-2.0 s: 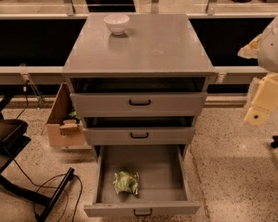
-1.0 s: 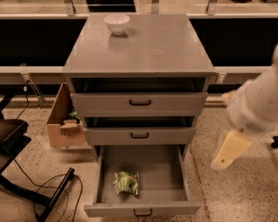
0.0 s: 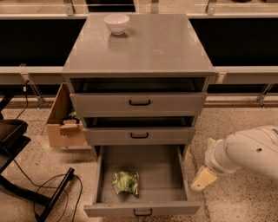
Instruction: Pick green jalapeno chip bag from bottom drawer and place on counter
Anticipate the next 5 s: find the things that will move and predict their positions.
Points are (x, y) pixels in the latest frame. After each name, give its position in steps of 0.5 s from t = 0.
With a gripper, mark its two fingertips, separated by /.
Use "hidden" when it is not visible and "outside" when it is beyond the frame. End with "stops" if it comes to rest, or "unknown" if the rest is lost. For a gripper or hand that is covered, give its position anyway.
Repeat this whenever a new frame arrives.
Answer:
green jalapeno chip bag: (126, 183) (126, 183) (126, 183) (126, 183) (126, 183) (126, 183) (126, 183) (125, 183) (122, 183) (126, 175) (135, 172)
robot gripper with yellow fingers: (194, 188)/(209, 140) (192, 186)/(205, 139) (172, 183)/(186, 142) (152, 183)/(166, 147) (138, 186)/(154, 155) (136, 187)/(152, 155) (128, 190)/(142, 160) (123, 194)/(133, 168) (119, 195)/(127, 174) (125, 182)/(130, 171) (135, 176)/(137, 168)

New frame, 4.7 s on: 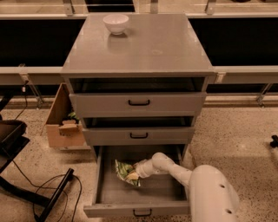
green jalapeno chip bag: (128, 173) (139, 172) (153, 166) (170, 158) (185, 149) (182, 147) (178, 142) (176, 129) (176, 94) (176, 53) (168, 32)
robot gripper with yellow fingers: (127, 178)/(130, 170) (139, 176)/(141, 167) (153, 170)/(156, 161) (170, 161)/(172, 152) (184, 151)/(186, 143) (182, 150)/(184, 141) (179, 144)/(180, 135) (177, 132)/(178, 122) (176, 98)/(178, 87) (175, 58)/(178, 47) (167, 36)/(170, 26)

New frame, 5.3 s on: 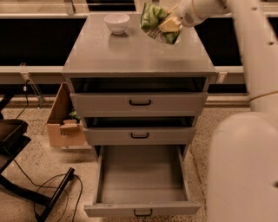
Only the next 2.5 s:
green jalapeno chip bag: (160, 24) (156, 31) (154, 34) (152, 41) (151, 44) (151, 44)
robot gripper with yellow fingers: (159, 28)/(162, 19) (155, 35)/(158, 27) (154, 39)/(156, 29) (151, 44)/(158, 27) (162, 43)/(171, 20) (181, 38)/(191, 11)

